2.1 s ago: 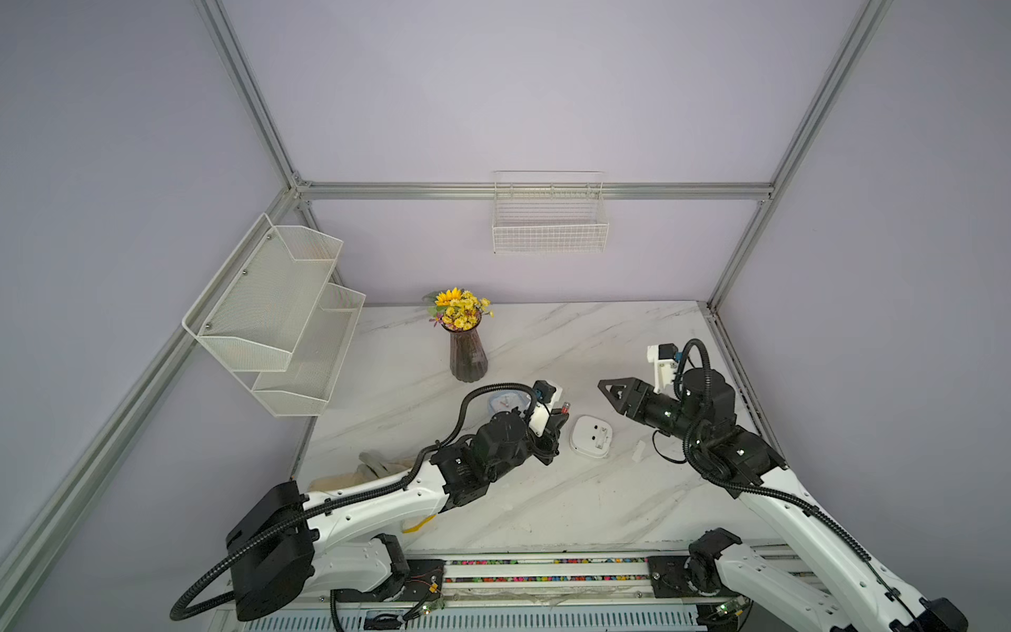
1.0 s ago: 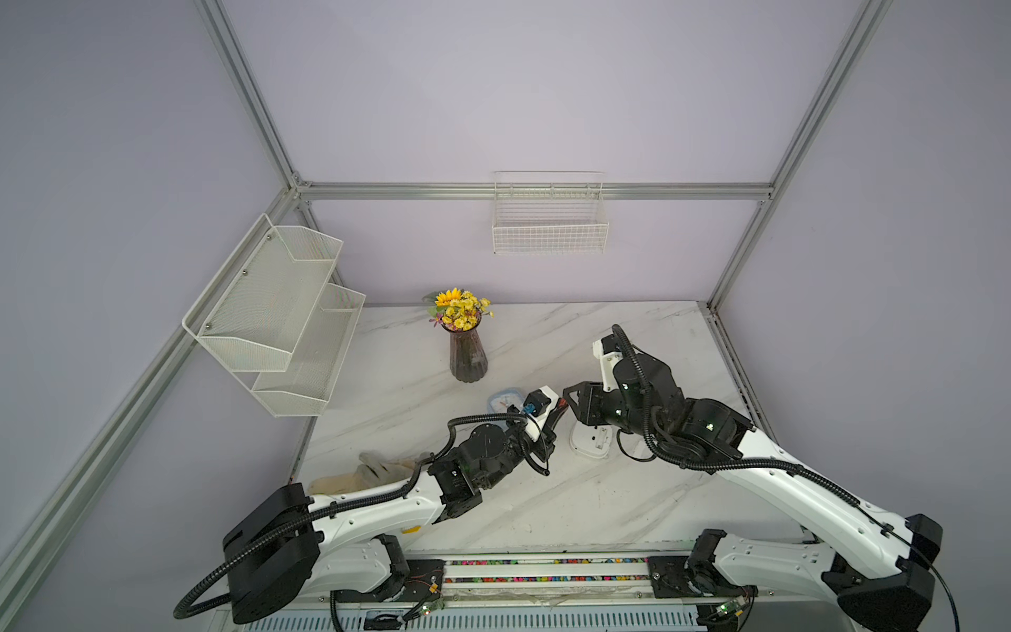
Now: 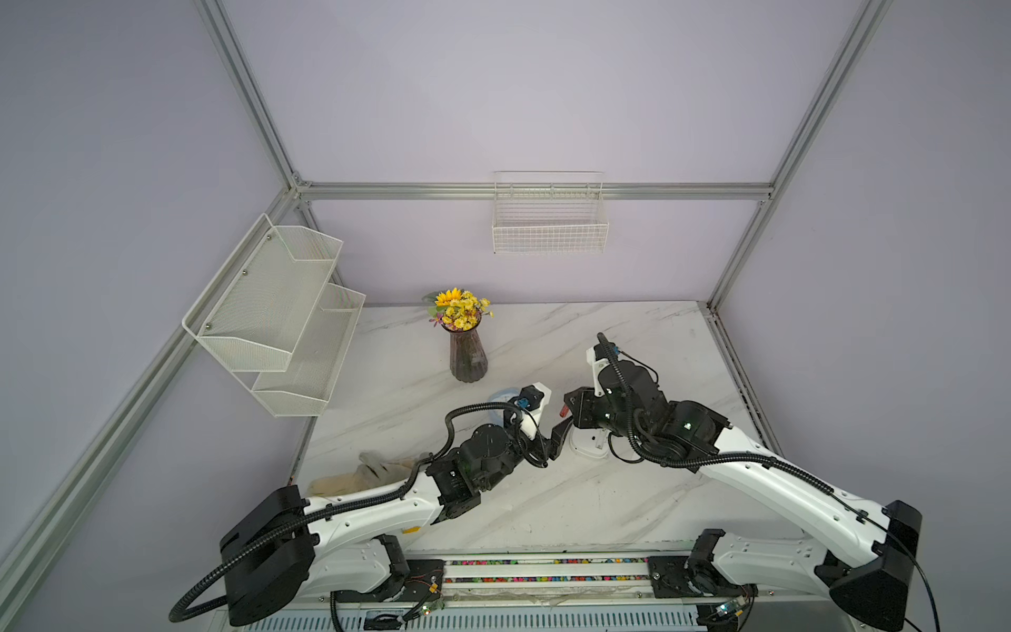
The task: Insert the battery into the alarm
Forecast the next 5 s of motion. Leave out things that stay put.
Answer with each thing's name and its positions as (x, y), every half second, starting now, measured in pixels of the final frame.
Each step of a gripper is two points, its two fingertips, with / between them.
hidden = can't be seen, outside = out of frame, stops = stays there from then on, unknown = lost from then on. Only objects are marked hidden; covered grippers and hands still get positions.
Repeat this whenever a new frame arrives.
red battery: (564, 411) (597, 434) (602, 433) (600, 435) (599, 438) (601, 436) (602, 436) (599, 448) (580, 457) stops
robot's left gripper: (546, 394)/(575, 416) (555, 434)/(583, 444) (567, 453)/(593, 456) (565, 448)/(592, 449) (567, 440)/(594, 438) (557, 440)/(584, 436) (569, 451)/(594, 444) (570, 446)/(595, 439) (552, 435)/(576, 427) (551, 449)/(572, 443) (554, 454)/(572, 449)
robot's right gripper: (566, 397)/(572, 397) (600, 424)/(606, 425) (604, 420)/(610, 422) (602, 422)/(608, 424) (596, 425)/(610, 429) (600, 411)/(618, 417) (604, 415)/(612, 418) (610, 431)/(617, 434) (603, 444)/(613, 448) (592, 439)/(600, 441) (586, 453)/(593, 455)

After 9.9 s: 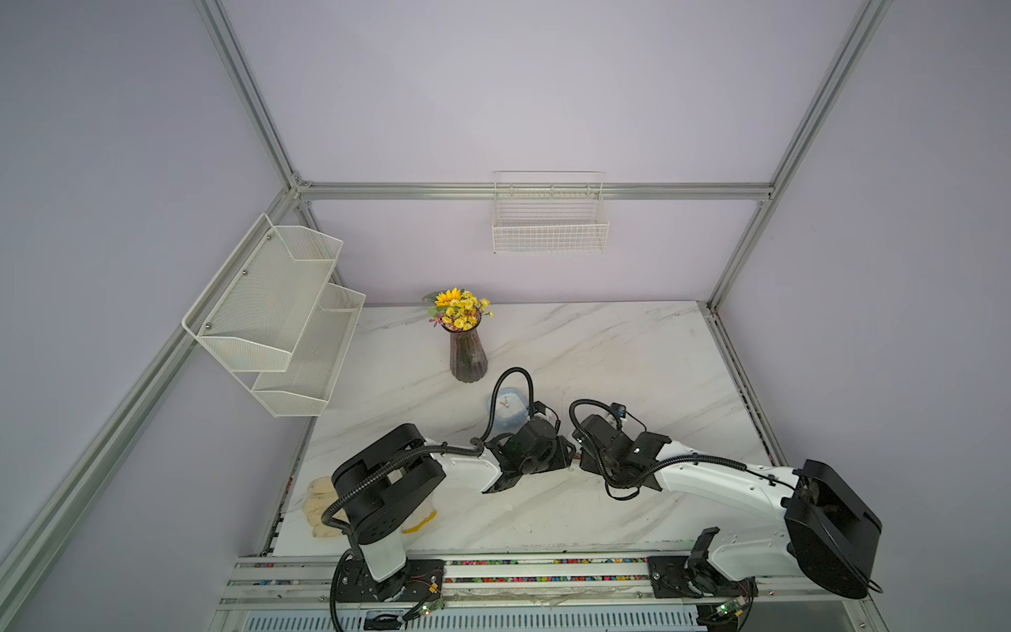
red battery: (578, 458) (583, 457) (584, 458) (586, 451) (590, 438) stops
robot's left gripper: (564, 453)/(576, 450) (555, 419)/(569, 418) (569, 418)/(585, 417) (571, 425)/(588, 423) (564, 444)/(581, 442) (554, 429)/(576, 427) (530, 431)/(562, 429) (530, 433)/(562, 430) (531, 433)/(562, 430) (531, 432)/(561, 429) (553, 392)/(580, 403)
robot's right gripper: (591, 455)/(597, 456) (588, 461)/(592, 462) (591, 484)/(595, 485) (597, 461)/(600, 462) (605, 434)/(609, 436) (629, 427)/(642, 433) (632, 434)/(641, 439) (636, 446)/(643, 450) (634, 446)/(638, 449) (620, 432)/(621, 433) (607, 364)/(607, 365)

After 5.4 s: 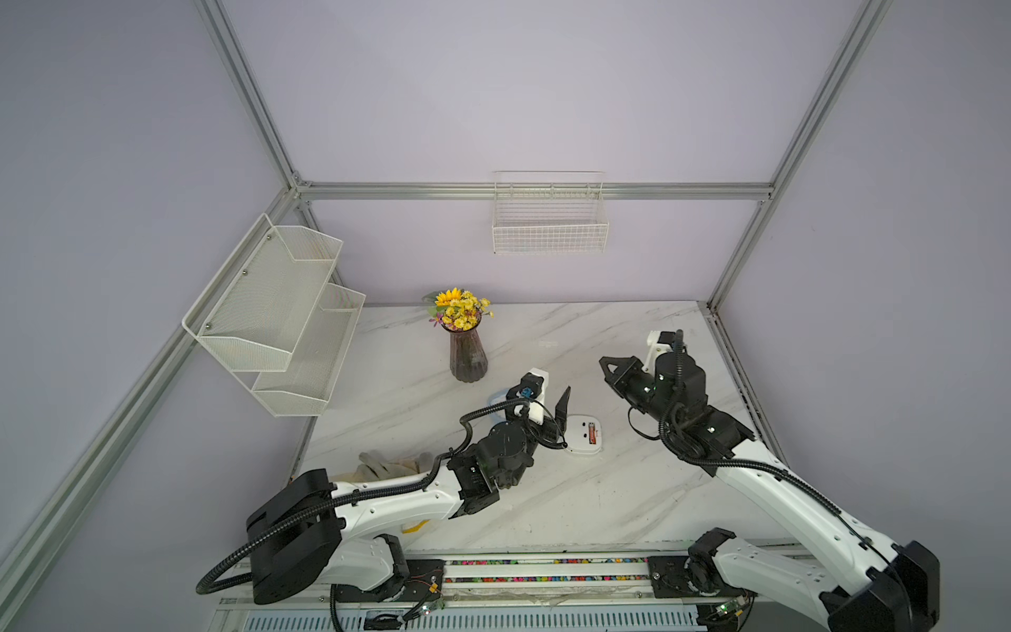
robot's left gripper: (539, 376)/(570, 388) (515, 353)/(542, 353) (498, 389)/(524, 384) (495, 404)/(520, 399) (498, 408)/(522, 403) (496, 414)/(520, 408) (495, 416)/(519, 410) (494, 419)/(518, 413) (494, 419)/(518, 412) (497, 421)/(521, 415) (508, 416)/(533, 413)
robot's right gripper: (601, 360)/(602, 361) (583, 368)/(593, 373) (544, 339)/(554, 339) (541, 340)/(549, 340) (549, 357)/(557, 357) (545, 366)/(553, 366) (541, 362)/(548, 361) (544, 364)/(551, 363) (545, 362)/(548, 362) (544, 370)/(546, 370) (542, 370)/(543, 370)

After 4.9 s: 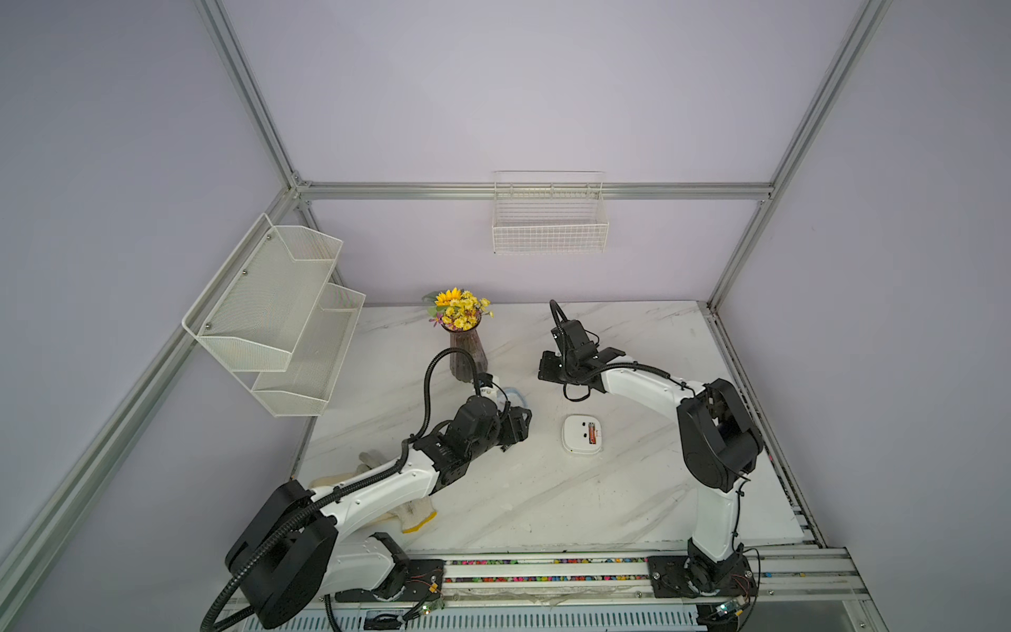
robot's left gripper: (506, 417)/(531, 414) (519, 411)/(544, 410) (535, 397)/(554, 396) (541, 396)/(552, 395) (547, 392)/(551, 392) (542, 390)/(543, 390) (550, 379)/(551, 380) (560, 380)/(561, 381) (566, 381)/(567, 382) stops
robot's right gripper: (542, 369)/(543, 369) (545, 380)/(546, 380) (544, 381)/(546, 382) (544, 380)/(545, 381) (541, 380)/(543, 381) (541, 375)/(549, 380) (579, 361)/(588, 370) (582, 374)/(589, 382) (583, 374)/(587, 380) (591, 369)/(596, 374) (581, 373)/(584, 376)

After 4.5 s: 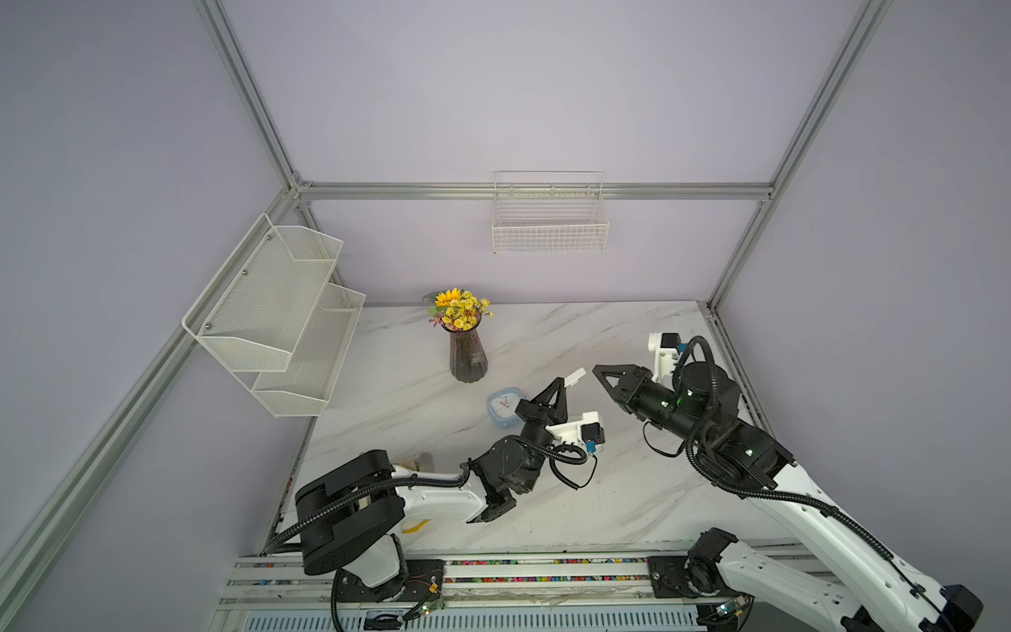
small white battery cover: (573, 376) (575, 380) (574, 383) (583, 389) (598, 413) (593, 432) stops
robot's left gripper: (564, 380)/(565, 381) (567, 383)/(568, 384) (566, 382)/(568, 385) (545, 388)/(571, 415) (509, 392)/(550, 417) (515, 410)/(554, 417) (527, 424)/(564, 428) (534, 429)/(570, 433) (538, 430)/(574, 433) stops
robot's right gripper: (593, 369)/(598, 373) (581, 373)/(585, 376) (580, 375)/(581, 376) (586, 380)/(587, 381) (604, 403)/(605, 404) (595, 428)/(597, 429) (590, 429)/(591, 429) (601, 419)/(602, 420) (598, 421)/(599, 422) (593, 417)/(599, 420) (603, 409)/(609, 413)

